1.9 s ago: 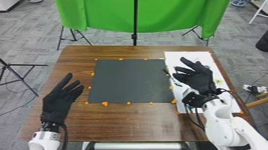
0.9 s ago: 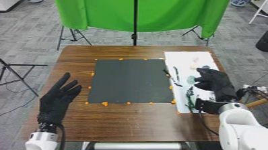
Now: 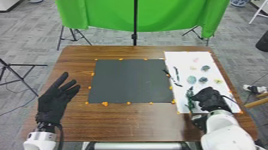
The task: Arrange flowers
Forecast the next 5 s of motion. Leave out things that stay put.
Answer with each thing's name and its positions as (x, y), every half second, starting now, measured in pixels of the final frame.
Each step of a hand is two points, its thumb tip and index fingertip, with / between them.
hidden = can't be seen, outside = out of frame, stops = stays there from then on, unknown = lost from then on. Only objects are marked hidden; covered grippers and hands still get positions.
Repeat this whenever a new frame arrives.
green leafy sprig: (190, 99) (190, 99) hidden hidden hidden hidden hidden hidden (108, 93) stops
left hand: (79, 87)/(67, 73) (77, 87)/(64, 73) (76, 87)/(63, 73) (74, 86)/(60, 72) (71, 87)/(57, 73) (73, 83)/(59, 69) (78, 77)/(65, 62) (77, 78)/(64, 63) (72, 85)/(59, 70) (70, 88)/(56, 74) (70, 89)/(56, 76)
right hand: (198, 103)/(192, 98) (188, 105)/(186, 100) (185, 103)/(184, 98) (183, 98)/(183, 94) (149, 89)/(149, 83) (121, 87)/(121, 81) (110, 91)/(109, 85) (114, 87)/(117, 81) (129, 77)/(137, 72) (154, 80)/(164, 74) (186, 90)/(195, 85)

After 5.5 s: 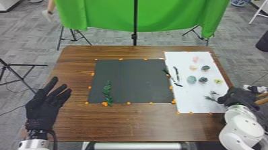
thin branching sprig with buds: (219, 101) (214, 99) (181, 90) (133, 92) (129, 92) (126, 93) stops
left hand: (70, 91)/(56, 78) (70, 91)/(55, 77) (67, 89)/(52, 76) (69, 89)/(55, 75) (72, 88)/(59, 74) (75, 87)/(62, 72) (76, 86)/(64, 72) (76, 87)/(64, 73) (76, 88)/(63, 73) stops
right hand: (218, 100)/(227, 95) (214, 99)/(217, 95) (182, 90)/(185, 86) (134, 88)/(136, 83) (130, 90)/(130, 84) (125, 91)/(125, 86) (121, 88)/(123, 83) (123, 80)/(129, 75) (145, 79)/(150, 75) (168, 78)/(171, 75) (172, 76)/(175, 73)

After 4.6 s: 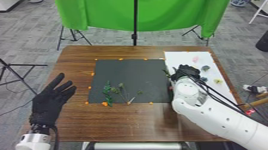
forked dark green sprig: (173, 78) (173, 75) (172, 73) (167, 76) (154, 88) (149, 93) stops
left hand: (75, 88)/(62, 74) (75, 89)/(62, 75) (74, 89)/(62, 75) (74, 90)/(61, 76) (73, 90)/(60, 76) (73, 90)/(59, 76) (73, 89)/(59, 75) (73, 89)/(59, 75) (73, 89)/(60, 75) (72, 87)/(58, 72) (67, 81)/(53, 66)
right hand: (172, 78)/(175, 75) (172, 76)/(175, 72) (171, 73)/(174, 70) (167, 76)/(170, 73) (157, 89)/(160, 85) (150, 93)/(154, 86) (174, 81)/(181, 74) (184, 77)/(190, 71) (183, 79)/(188, 75) (162, 82)/(164, 76) (111, 85)/(108, 76)

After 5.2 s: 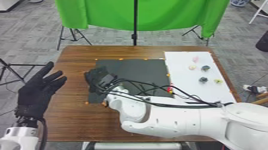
left hand: (66, 79)/(52, 63) (68, 71)/(53, 55) (69, 71)/(54, 55) (68, 77)/(53, 61) (68, 85)/(54, 70) (70, 88)/(56, 74) (71, 89)/(58, 74) (71, 88)/(58, 74) (72, 87)/(58, 72) (74, 82)/(61, 67) (75, 74)/(62, 58)
right hand: (90, 87)/(85, 76) (92, 89)/(87, 79) (92, 89)/(88, 79) (94, 86)/(92, 75) (121, 66)/(119, 55) (168, 69)/(168, 59) (199, 78)/(201, 71) (198, 82)/(200, 76) (168, 76)/(169, 72) (115, 70)/(113, 64) (99, 77)/(95, 67)

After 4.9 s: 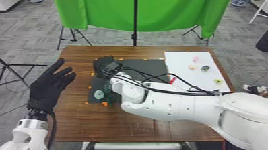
left hand: (75, 75)/(62, 60) (77, 73)/(64, 58) (76, 77)/(63, 61) (74, 82)/(61, 66) (74, 87)/(61, 72) (74, 90)/(61, 75) (74, 89)/(61, 75) (73, 89)/(60, 75) (72, 89)/(59, 74) (73, 87)/(59, 73) (74, 85)/(61, 71)
right hand: (99, 76)/(95, 67) (102, 80)/(98, 69) (103, 78)/(102, 67) (131, 73)/(133, 62) (179, 69)/(183, 60) (207, 78)/(212, 71) (199, 82)/(204, 76) (181, 77)/(183, 72) (163, 72)/(163, 67) (138, 77)/(136, 71) (108, 89)/(105, 81)

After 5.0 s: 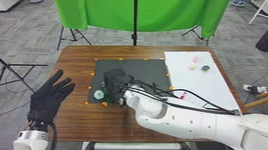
peach flower: (193, 67) (193, 67) (193, 67) hidden hidden hidden hidden hidden hidden hidden (133, 82)
left hand: (74, 85)/(61, 71) (76, 84)/(64, 70) (77, 85)/(65, 70) (77, 86)/(64, 72) (76, 88)/(64, 75) stops
right hand: (108, 89)/(105, 81) (112, 89)/(108, 82) (110, 87)/(110, 76) (143, 79)/(144, 70) (175, 70)/(179, 64) (188, 68)/(191, 63) (184, 69)/(185, 64) (165, 66)/(165, 61) (134, 82)/(134, 77) (129, 89)/(130, 83) (129, 86)/(132, 78)

